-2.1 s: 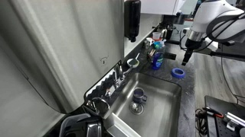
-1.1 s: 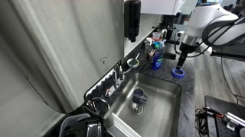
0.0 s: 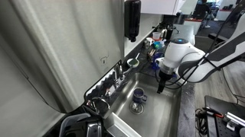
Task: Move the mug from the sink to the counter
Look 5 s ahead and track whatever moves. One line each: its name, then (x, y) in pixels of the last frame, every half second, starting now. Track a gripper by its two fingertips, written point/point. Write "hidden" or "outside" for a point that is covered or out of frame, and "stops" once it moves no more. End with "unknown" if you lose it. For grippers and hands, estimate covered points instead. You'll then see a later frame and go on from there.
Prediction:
dark blue mug: (139, 96) (139, 96) (139, 96) (139, 96) (139, 96) (139, 96) (139, 96) (139, 95) (139, 94) (143, 87) (147, 79)
gripper: (160, 83)/(158, 92) (158, 85)/(156, 95) (158, 86)/(156, 95) (155, 90)/(153, 100) (149, 92)/(147, 101) (148, 93)/(145, 101) (147, 96)/(145, 103) (146, 98)/(145, 101) (145, 98)/(144, 99) (150, 91)/(149, 92) (155, 85)/(154, 86)

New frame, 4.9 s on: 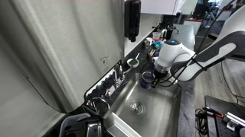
dark blue mug: (147, 80) (148, 74) (147, 71) (145, 68) (143, 67) stops
gripper: (155, 85)/(154, 87) (156, 81)/(155, 82) (151, 74)/(150, 75) (150, 73)/(148, 74) (147, 73)/(145, 73) (147, 71)/(145, 71) (147, 70)/(145, 71) (146, 71)/(145, 71) (149, 70)/(144, 71) (152, 66)/(143, 68) (157, 65)/(148, 68)

